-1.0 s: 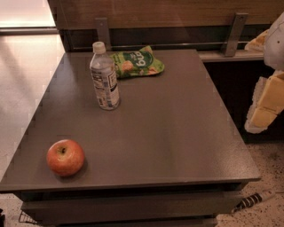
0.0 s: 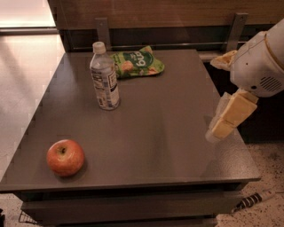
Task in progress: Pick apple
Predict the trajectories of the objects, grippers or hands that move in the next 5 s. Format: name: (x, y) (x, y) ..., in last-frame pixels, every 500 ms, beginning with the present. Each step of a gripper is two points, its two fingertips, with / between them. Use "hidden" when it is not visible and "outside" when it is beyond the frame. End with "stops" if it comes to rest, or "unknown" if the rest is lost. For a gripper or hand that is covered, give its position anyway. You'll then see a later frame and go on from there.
robot gripper: (209, 138)/(211, 63) (181, 152)/(185, 75) (153, 167)/(160, 87) (147, 166)/(156, 89) (128, 166)/(141, 93) (100, 170)/(116, 102) (85, 177)/(102, 108) (74, 184)/(90, 113) (62, 192)/(78, 117) (57, 186)/(72, 124) (54, 180)/(67, 129)

